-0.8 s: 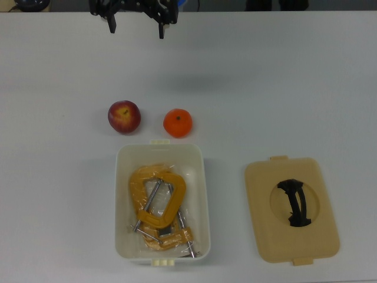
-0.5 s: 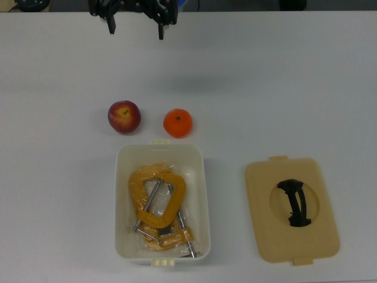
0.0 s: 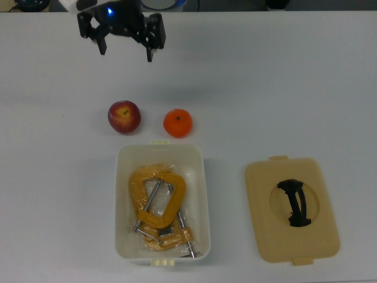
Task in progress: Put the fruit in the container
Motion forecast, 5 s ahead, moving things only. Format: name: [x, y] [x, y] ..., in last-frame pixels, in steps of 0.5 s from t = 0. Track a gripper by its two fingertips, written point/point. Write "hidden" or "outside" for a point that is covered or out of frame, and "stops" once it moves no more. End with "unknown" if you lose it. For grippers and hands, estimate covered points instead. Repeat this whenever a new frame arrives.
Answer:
red apple: [124, 117] [124, 117] [124, 117] [124, 117] [103, 108] [132, 161] [145, 211] [143, 230] [141, 239] stops
gripper: [105, 51]/[148, 57] [102, 96]/[139, 101] [107, 108]/[141, 110] [109, 113]/[140, 115] [76, 95]/[116, 101] [114, 162]/[155, 163] [118, 153]/[161, 159] [147, 91]/[186, 89] [165, 103]/[200, 99] [164, 122]/[196, 119] [158, 122]/[187, 120]

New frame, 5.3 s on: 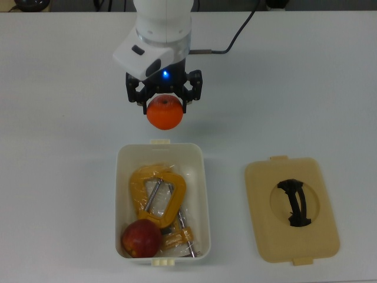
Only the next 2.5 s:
orange mandarin: [164, 112] [165, 167] [155, 182] [140, 179] stops
gripper: [147, 112]/[182, 111] [146, 165]/[184, 165] [143, 161]/[187, 165] [132, 85]/[175, 93] [130, 44]/[173, 53] [121, 32]/[165, 41]

